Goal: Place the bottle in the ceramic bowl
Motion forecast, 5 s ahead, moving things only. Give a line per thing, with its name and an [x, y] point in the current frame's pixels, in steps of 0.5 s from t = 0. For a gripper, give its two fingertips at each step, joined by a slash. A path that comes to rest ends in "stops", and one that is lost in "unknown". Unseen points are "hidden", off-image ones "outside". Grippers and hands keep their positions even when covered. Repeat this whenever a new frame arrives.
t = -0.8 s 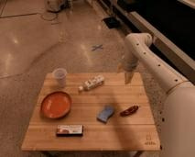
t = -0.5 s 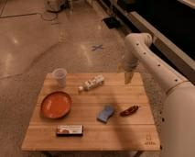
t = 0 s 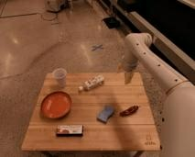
white labeled plastic bottle: [93, 83] [93, 83] [93, 83] [93, 83] [93, 83] [93, 83] [92, 84] [92, 84] [91, 85] [88, 87] [79, 95]
robot's right gripper: [124, 86]/[115, 74] [124, 86]/[115, 74] [124, 86]/[115, 74] [118, 86]/[109, 74] [104, 87]/[94, 76] [95, 87]/[85, 78] [93, 87]/[83, 79] [94, 87]/[87, 83] [90, 87]/[89, 86] [86, 88]/[85, 88] [79, 96]/[78, 96]

